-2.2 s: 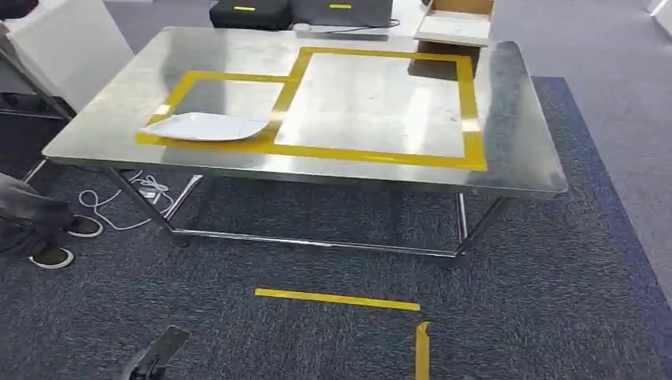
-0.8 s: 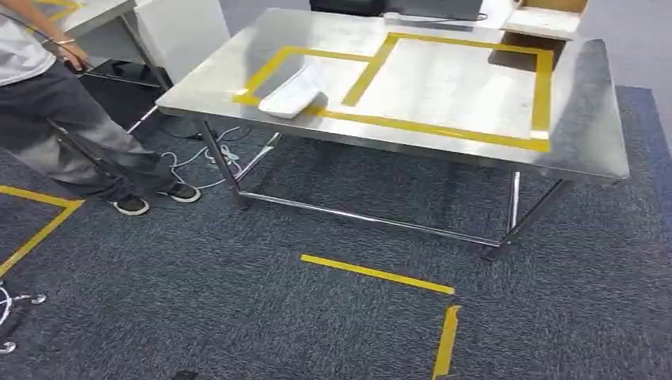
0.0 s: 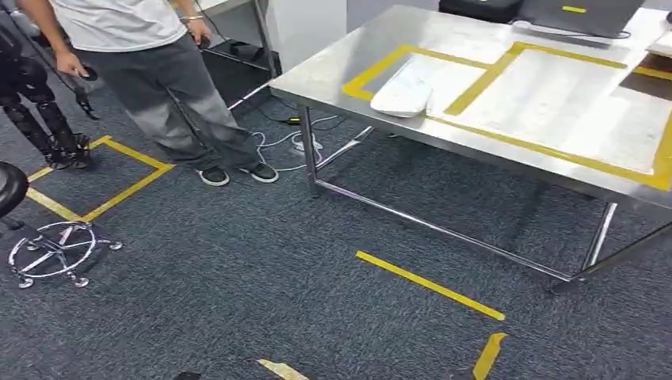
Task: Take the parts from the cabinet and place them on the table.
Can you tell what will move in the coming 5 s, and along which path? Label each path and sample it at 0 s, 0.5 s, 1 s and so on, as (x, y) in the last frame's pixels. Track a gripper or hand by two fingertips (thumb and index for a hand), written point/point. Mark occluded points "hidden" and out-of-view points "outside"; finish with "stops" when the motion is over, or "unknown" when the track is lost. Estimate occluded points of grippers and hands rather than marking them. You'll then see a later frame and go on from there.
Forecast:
left gripper: (191, 374)/(188, 377) (187, 370)/(184, 373) (182, 365)/(178, 370) (174, 371)/(171, 374) (172, 370)/(169, 374) (170, 369)/(166, 373) (167, 368)/(164, 373) (169, 369)/(166, 373) (172, 370)/(169, 374) stops
right gripper: outside outside outside (445, 377)/(448, 378) outside outside (433, 372)/(436, 375) (430, 371)/(433, 374) (427, 371)/(431, 374) stops
human hand on the left: (87, 73)/(80, 78) (181, 57)/(174, 59) (267, 44)/(260, 45) (358, 39)/(351, 39) (441, 43)/(435, 43) (539, 60)/(532, 60) (637, 77)/(630, 77) outside outside outside outside
human hand on the right: (197, 43)/(207, 45) (293, 36)/(302, 37) (381, 30)/(392, 30) (488, 37)/(496, 38) (583, 49)/(591, 50) outside outside outside outside outside outside

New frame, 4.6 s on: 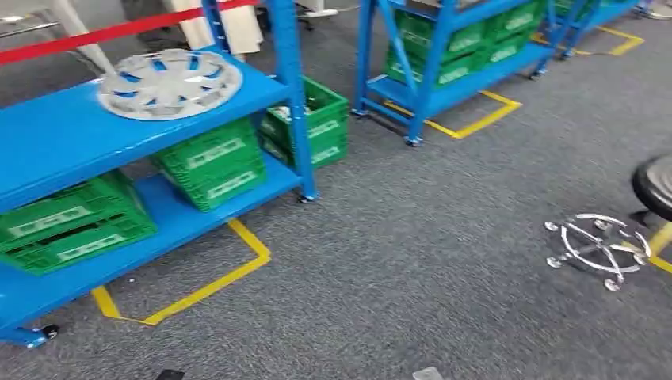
left gripper: (173, 371)/(170, 375) (176, 371)/(173, 374) (159, 373)/(155, 376) (158, 371)/(155, 375) (158, 370)/(155, 374) (158, 368)/(154, 373) (161, 368)/(158, 372) (165, 368)/(161, 372) (159, 371)/(156, 375) (161, 359)/(157, 363) outside
right gripper: (424, 370)/(427, 374) (423, 371)/(426, 375) (424, 367)/(427, 372) (431, 369)/(434, 373) (437, 370)/(441, 374) (444, 372)/(447, 376) (443, 371)/(446, 375) (441, 371)/(445, 375) (442, 371)/(445, 375) outside (492, 364)/(496, 367)

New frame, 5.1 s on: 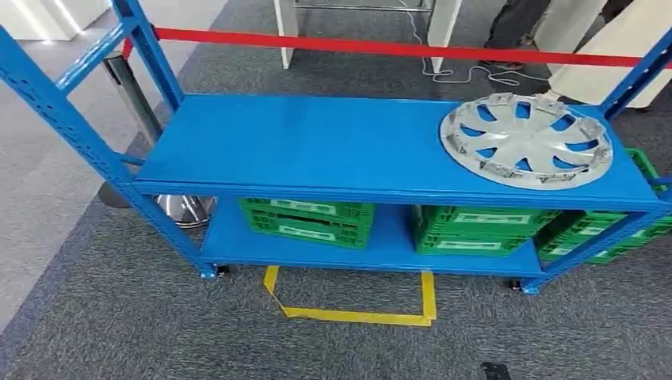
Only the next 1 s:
right gripper: (492, 364)/(496, 367) (496, 359)/(500, 361) (500, 354)/(505, 354)

